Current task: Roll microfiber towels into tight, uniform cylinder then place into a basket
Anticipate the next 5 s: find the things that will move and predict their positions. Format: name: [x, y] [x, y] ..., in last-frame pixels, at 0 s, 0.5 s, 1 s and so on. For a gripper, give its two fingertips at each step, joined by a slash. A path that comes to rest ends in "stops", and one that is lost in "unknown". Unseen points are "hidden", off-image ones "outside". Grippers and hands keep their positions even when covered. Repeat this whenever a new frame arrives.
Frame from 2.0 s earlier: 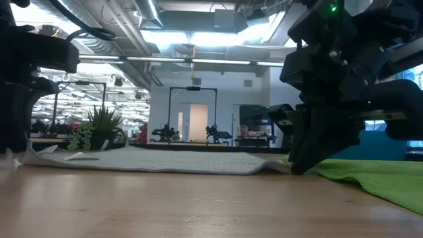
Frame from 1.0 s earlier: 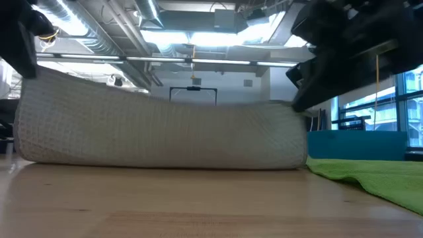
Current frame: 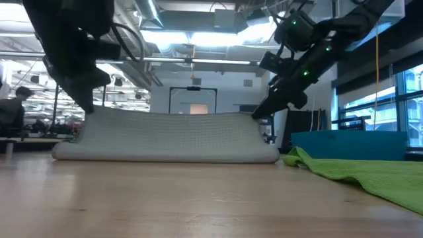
white waffle-weave towel: [167, 139] [167, 142] [167, 145] [166, 148] [166, 151] [166, 154] [168, 154] stops
robot's left gripper: [89, 111]/[89, 111] [95, 121]/[95, 121] [100, 123]/[100, 123] [100, 122]/[104, 125] [117, 125]/[121, 127] [120, 133]/[125, 136] [109, 155]/[113, 159] [122, 161]/[127, 162] [139, 140]/[143, 141] [98, 140]/[103, 143] [92, 156]/[97, 159]
robot's right gripper: [253, 117]/[253, 117] [249, 122]/[249, 122] [246, 127]/[246, 127] [246, 128]/[246, 125] [245, 126]/[240, 125] [248, 151]/[243, 150] [246, 159]/[243, 155] [245, 156]/[245, 153] [238, 139]/[239, 137] [239, 130]/[234, 131] [238, 151]/[236, 149]

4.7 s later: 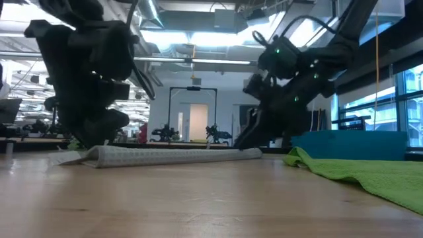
white waffle-weave towel: [169, 157] [170, 158] [169, 161] [168, 161] [169, 162] [172, 161] [175, 161] [175, 160] [172, 160] [173, 154] [176, 143]
robot's left gripper: [93, 152]/[98, 155] [96, 160]/[102, 162] [120, 156]/[126, 156] [111, 144]/[116, 146] [110, 159]/[115, 160] [111, 143]/[115, 143] [114, 122]/[117, 122] stops
robot's right gripper: [239, 148]/[235, 146] [238, 150]/[237, 148] [235, 144]/[235, 141] [242, 135]/[235, 136] [241, 157]/[236, 154] [242, 147]/[235, 143] [269, 144]/[250, 136] [270, 165]/[249, 155] [256, 173]/[245, 168] [237, 148]/[237, 148] [211, 116]/[211, 116]

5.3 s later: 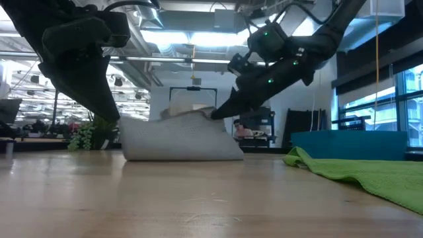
white waffle-weave towel: [178, 137] [185, 144] [189, 150] [189, 151] [189, 151] [180, 153] [174, 154] stops
robot's left gripper: [113, 120]/[116, 120] [114, 121]/[117, 120] [113, 121]/[116, 120] [130, 124]/[135, 124] [147, 130]/[152, 130] [142, 132]/[147, 132] [119, 143]/[117, 146] [128, 142]/[127, 145] [126, 144]/[124, 146] [128, 140]/[125, 144] [124, 151]/[122, 156]
robot's right gripper: [213, 118]/[213, 118] [222, 131]/[222, 131] [219, 129]/[222, 129] [222, 127]/[222, 126] [231, 148]/[227, 144] [238, 168]/[230, 166] [239, 173]/[230, 167] [236, 172]/[228, 166] stops

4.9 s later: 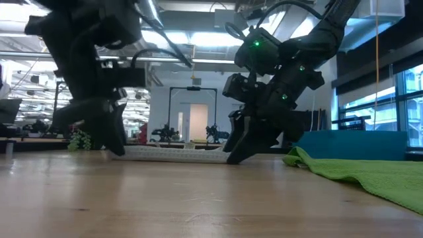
white waffle-weave towel: [174, 154] [178, 152] [183, 150] [187, 147] [182, 146] [178, 146] [174, 146] [170, 143] [173, 141] [176, 140] [178, 143]
robot's left gripper: [125, 148]/[122, 153] [118, 161]/[117, 163] [115, 164]/[115, 164] [113, 164]/[113, 164] [114, 164]/[114, 164] [111, 166]/[111, 166] [103, 166]/[103, 166] [110, 147]/[110, 147] [119, 130]/[119, 130] [131, 122]/[131, 122] [131, 132]/[131, 132]
robot's right gripper: [234, 171]/[227, 166] [233, 170]/[227, 166] [230, 165]/[229, 164] [226, 140]/[226, 141] [220, 136]/[221, 138] [226, 137]/[226, 139] [217, 133]/[218, 134] [215, 130]/[216, 131] [225, 138]/[225, 139] [226, 141]/[227, 142] [228, 143]/[229, 144]

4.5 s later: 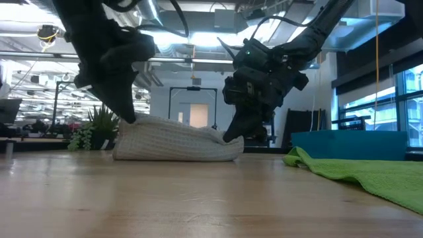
white waffle-weave towel: [176, 140] [178, 143] [178, 144] [178, 145] [178, 146] [177, 148] [176, 150] [174, 150] [172, 150] stops
robot's left gripper: [131, 122]/[131, 122] [131, 132]/[131, 132] [129, 146]/[129, 146] [124, 160]/[124, 160] [120, 163]/[120, 163] [123, 162]/[123, 162] [124, 158]/[124, 158] [126, 150]/[127, 150] [120, 152]/[123, 153] [122, 146]/[126, 146] [124, 129]/[127, 129]
robot's right gripper: [226, 141]/[227, 142] [228, 143]/[229, 144] [228, 143]/[229, 144] [216, 127]/[216, 129] [217, 134]/[218, 135] [217, 142]/[218, 143] [216, 151]/[217, 152] [214, 149]/[217, 152] [211, 143]/[216, 149] stops

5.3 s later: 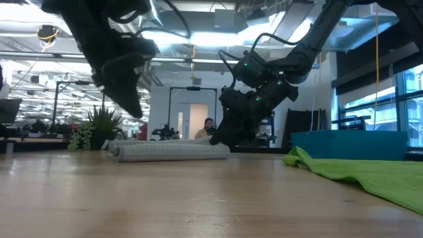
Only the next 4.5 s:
white waffle-weave towel: [169, 150] [169, 150] [169, 151] [161, 151] [162, 151] [162, 152] [163, 149] [164, 144] [164, 139] [165, 136]
robot's left gripper: [137, 116]/[140, 117] [158, 144]/[160, 147] [150, 157]/[150, 160] [147, 139]/[146, 141] [150, 122]/[149, 123] [149, 115]/[149, 116] [145, 88]/[145, 86] [135, 88]/[132, 86] [125, 94]/[124, 94] [124, 114]/[125, 116]
robot's right gripper: [211, 143]/[217, 149] [211, 141]/[216, 147] [212, 117]/[213, 122] [216, 123]/[210, 122] [211, 147]/[202, 140] [210, 165]/[206, 159] [210, 160]/[210, 160] [191, 115]/[190, 116] [201, 118]/[201, 120] [203, 115]/[203, 117]

